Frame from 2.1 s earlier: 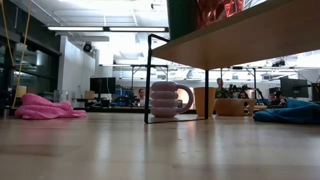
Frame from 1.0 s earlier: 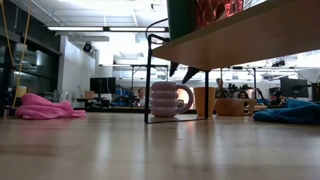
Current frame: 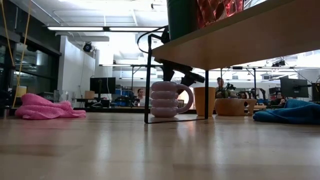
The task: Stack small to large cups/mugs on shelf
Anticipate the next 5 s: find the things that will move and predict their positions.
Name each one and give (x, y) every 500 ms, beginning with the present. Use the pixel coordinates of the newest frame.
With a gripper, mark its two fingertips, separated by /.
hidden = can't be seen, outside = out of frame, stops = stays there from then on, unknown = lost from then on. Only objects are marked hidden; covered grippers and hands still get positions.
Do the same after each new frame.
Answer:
pink ribbed mug: (170, 100) (169, 98) (159, 69) (171, 35) hidden hidden hidden hidden hidden (251, 3) (251, 5)
robot's right gripper: (164, 99)/(176, 104) (170, 102)/(171, 102) (164, 74)/(165, 74) (194, 33)/(194, 33) outside outside outside outside outside (263, 12)/(263, 13) (254, 23)/(254, 23)

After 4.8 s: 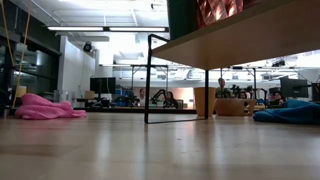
robot's left gripper: outside outside outside outside outside outside outside outside outside outside (114, 28)/(121, 20)
robot's right gripper: (257, 22)/(257, 22) (254, 25)/(254, 25) (254, 28)/(254, 29) (253, 26)/(256, 30) outside/(265, 3) outside outside outside outside stops

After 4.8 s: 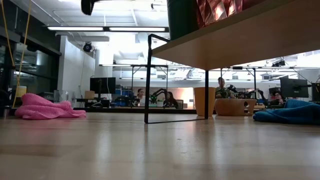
clear glass cup: (65, 102) (65, 102) (65, 102) (65, 102) (65, 102) (63, 100) (79, 88) (116, 85) (154, 89) (161, 95) (162, 102)
robot's left gripper: outside (84, 58)/(93, 59) (71, 82)/(81, 84) (71, 90)/(81, 92) (71, 95)/(80, 98) (76, 98)/(76, 98) (89, 84)/(89, 84) (133, 68)/(133, 68) (162, 83)/(162, 83) (169, 88)/(169, 88) (170, 96)/(170, 96)

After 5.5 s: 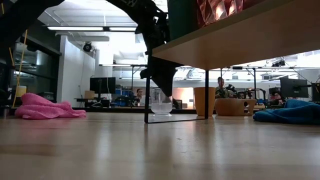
robot's left gripper: (169, 96)/(170, 96) (166, 96)/(174, 95) (164, 82)/(172, 79) (150, 73)/(157, 74) (139, 29)/(146, 25) outside outside outside outside outside outside
robot's right gripper: outside outside outside outside outside outside outside outside/(232, 2) (199, 20)/(205, 29) (175, 68)/(183, 74) (168, 95)/(177, 99)

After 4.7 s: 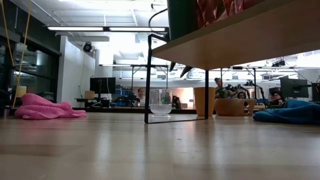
robot's right gripper: (171, 80)/(180, 85) (167, 100)/(177, 104) (168, 106)/(176, 109) (169, 106)/(170, 106) (165, 61)/(165, 61) (207, 10)/(207, 10) outside outside outside outside outside

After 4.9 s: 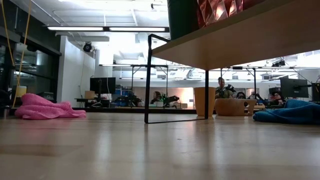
robot's right gripper: outside outside outside outside outside outside (313, 6)/(313, 10) outside/(316, 4) outside outside outside

